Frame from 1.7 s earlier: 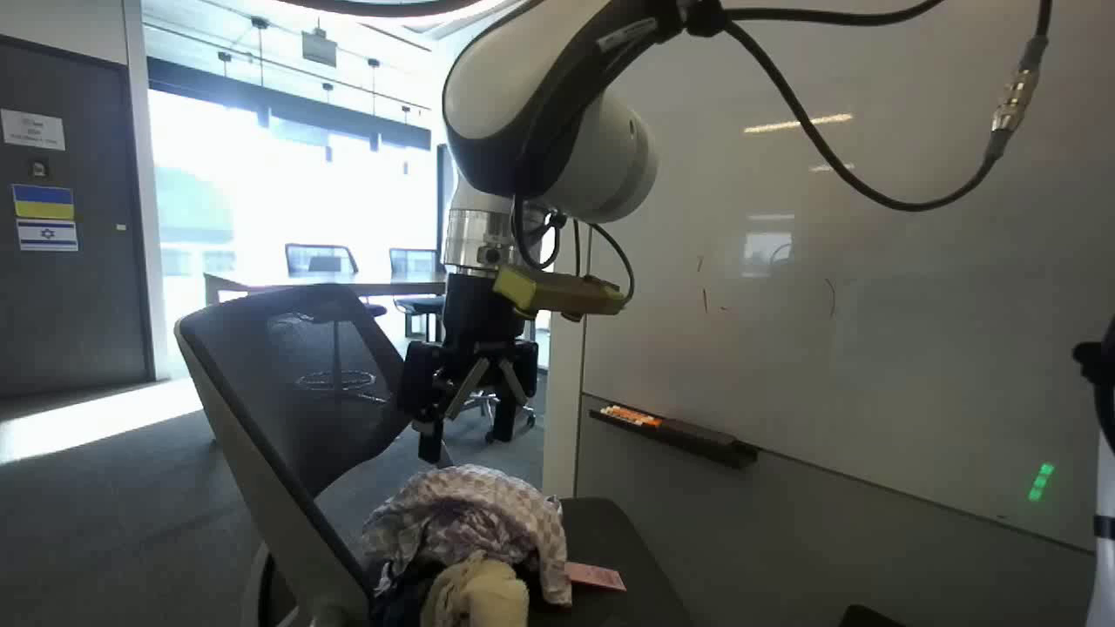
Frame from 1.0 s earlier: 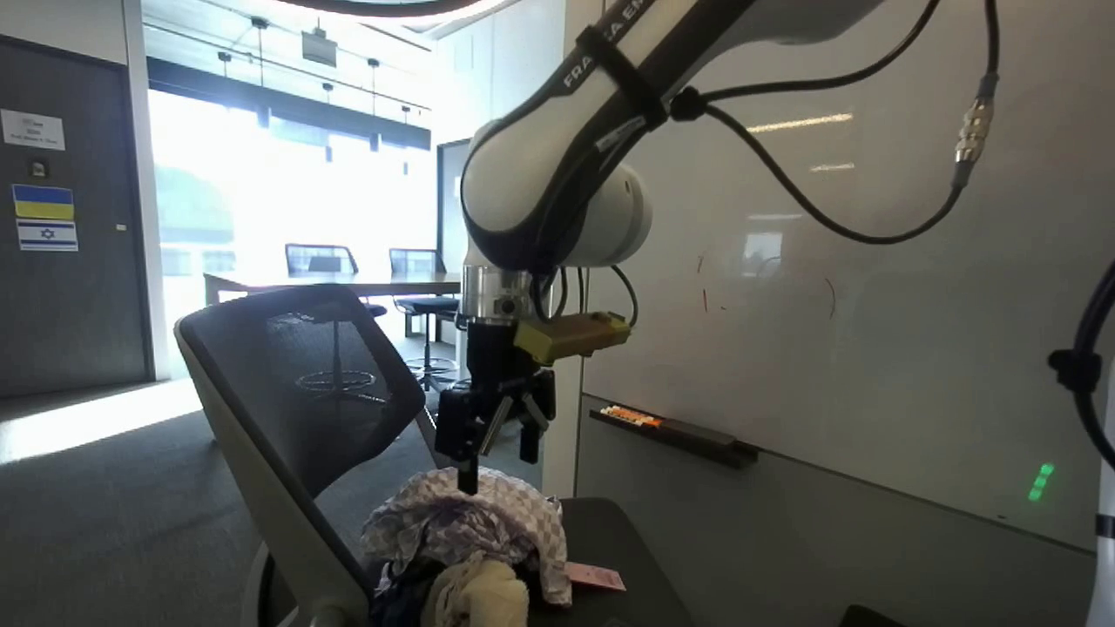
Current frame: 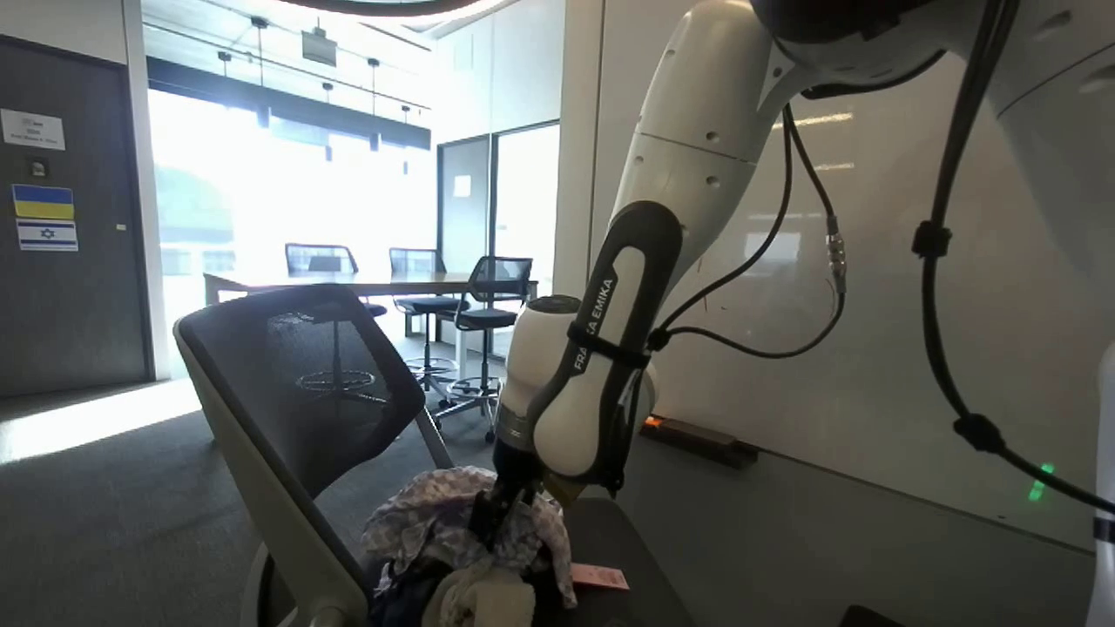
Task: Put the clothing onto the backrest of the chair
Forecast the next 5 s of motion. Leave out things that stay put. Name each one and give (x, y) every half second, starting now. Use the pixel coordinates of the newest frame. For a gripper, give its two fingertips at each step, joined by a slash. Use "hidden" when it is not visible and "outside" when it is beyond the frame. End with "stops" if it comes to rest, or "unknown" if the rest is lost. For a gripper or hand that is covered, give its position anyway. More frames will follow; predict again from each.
purple checkered garment: (467, 529) (448, 499) (429, 468) (408, 433) (374, 351) (344, 313) (281, 308) (170, 277) (129, 299) (119, 323) (138, 372)
dark navy garment: (444, 585) (445, 559) (445, 533) (444, 504) (414, 438) (393, 403) (364, 379) (311, 335) (293, 325) (289, 328) (272, 324)
cream knitted cloth: (477, 604) (474, 587) (470, 570) (465, 552) (443, 552) (438, 575) (444, 585) (453, 585) stops
gripper: (522, 509)/(487, 547) (508, 531)/(491, 549) (486, 478)/(481, 482) (430, 371)/(426, 375) (402, 285)/(397, 288) (356, 234)/(349, 236) (281, 214)/(272, 213) (122, 177)/(109, 174) (85, 262)/(15, 255) (126, 292)/outside (247, 181)/(143, 157)

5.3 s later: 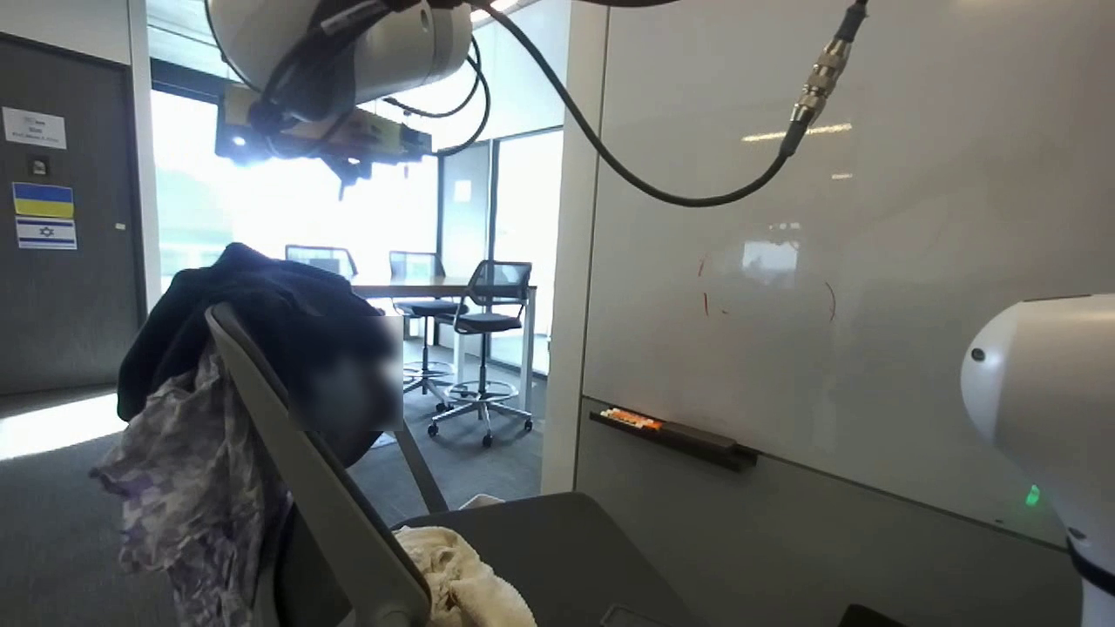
gripper: (338, 195)/(256, 185) (415, 221)/(348, 230) (489, 224)/(428, 248) (562, 253)/(507, 273) (605, 381)/(552, 400) (596, 478)/(545, 506) (586, 531)/(541, 562) (566, 551)/(528, 587) (564, 566)/(531, 612) (552, 553)/(513, 595) (531, 582)/(490, 625)

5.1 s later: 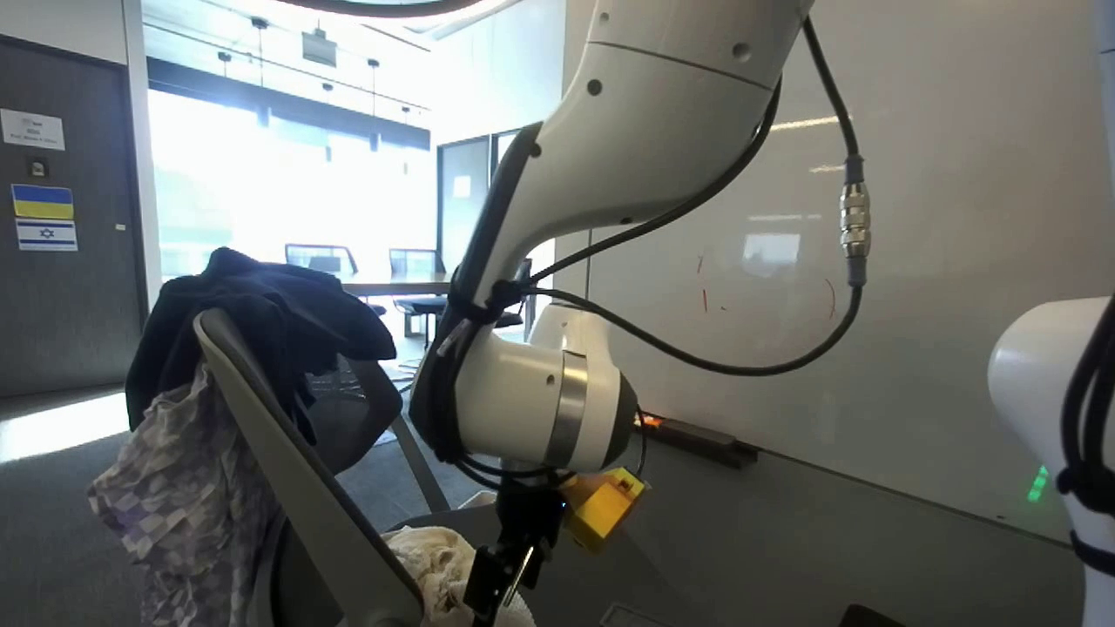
purple checkered garment: (185, 502) (185, 502) (185, 502) (185, 502) (185, 502) (185, 502) (185, 502) (189, 505) (199, 513) stops
dark navy garment: (249, 333) (249, 333) (249, 333) (249, 333) (249, 333) (249, 333) (249, 333) (243, 337) (228, 347) stops
cream knitted cloth: (449, 585) (449, 587) (453, 587) (465, 584) (477, 559) (450, 481) (422, 402) (374, 347) (302, 317) (263, 335) (258, 350)
gripper: (527, 586)/outside (502, 593)/outside (495, 608)/outside (520, 598)/(515, 606) (532, 536)/(526, 543) (482, 400)/(475, 406) (473, 303)/(464, 307) (406, 236)/(394, 238) (302, 215)/(286, 214) (235, 278)/(203, 280) (288, 323)/(191, 331)

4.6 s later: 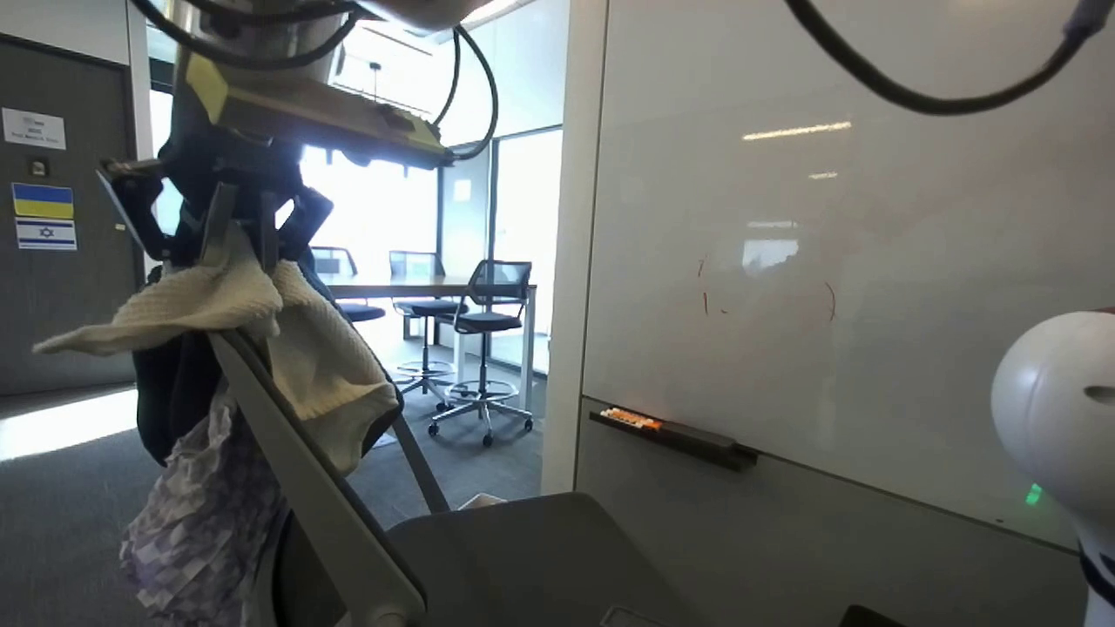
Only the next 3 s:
purple checkered garment: (206, 514) (206, 514) (206, 514) (206, 514) (206, 514) (216, 543) hidden
dark navy garment: (232, 354) (232, 354) (232, 354) (232, 354) (232, 354) (190, 403) hidden
cream knitted cloth: (258, 340) (258, 353) (256, 343) (254, 333) (254, 338) (275, 364) (383, 500)
gripper: (243, 298)/(196, 302) (295, 321)/(188, 328) (249, 268)/(112, 242) (247, 230)/(110, 177) (221, 270)/(64, 201) (211, 356)/(32, 307) (184, 234)/(13, 154)

